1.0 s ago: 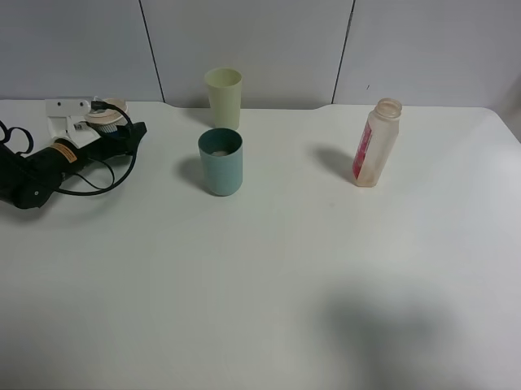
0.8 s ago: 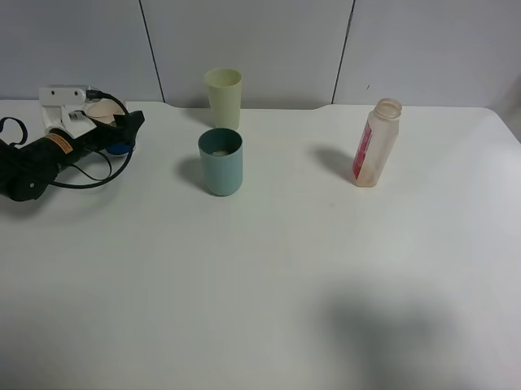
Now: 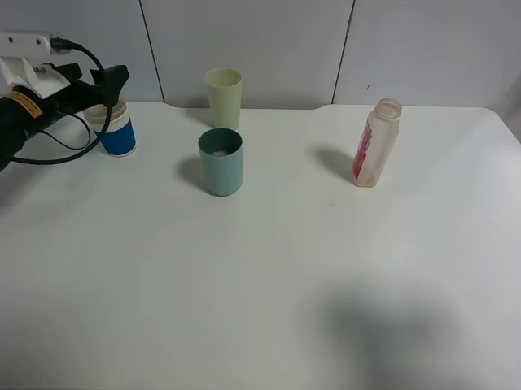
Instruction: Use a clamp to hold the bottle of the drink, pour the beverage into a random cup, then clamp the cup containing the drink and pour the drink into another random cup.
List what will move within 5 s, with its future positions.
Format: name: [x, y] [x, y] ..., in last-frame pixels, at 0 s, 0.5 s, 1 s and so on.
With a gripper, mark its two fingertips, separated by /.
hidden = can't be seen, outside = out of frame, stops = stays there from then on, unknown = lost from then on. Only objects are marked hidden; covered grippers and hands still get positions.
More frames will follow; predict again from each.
black robot gripper: [129, 73]/[82, 72] [119, 49]/[70, 49] [125, 30]/[81, 32] [111, 9]/[65, 11] [99, 39]/[53, 34] [57, 75]/[4, 69] outside outside outside outside outside

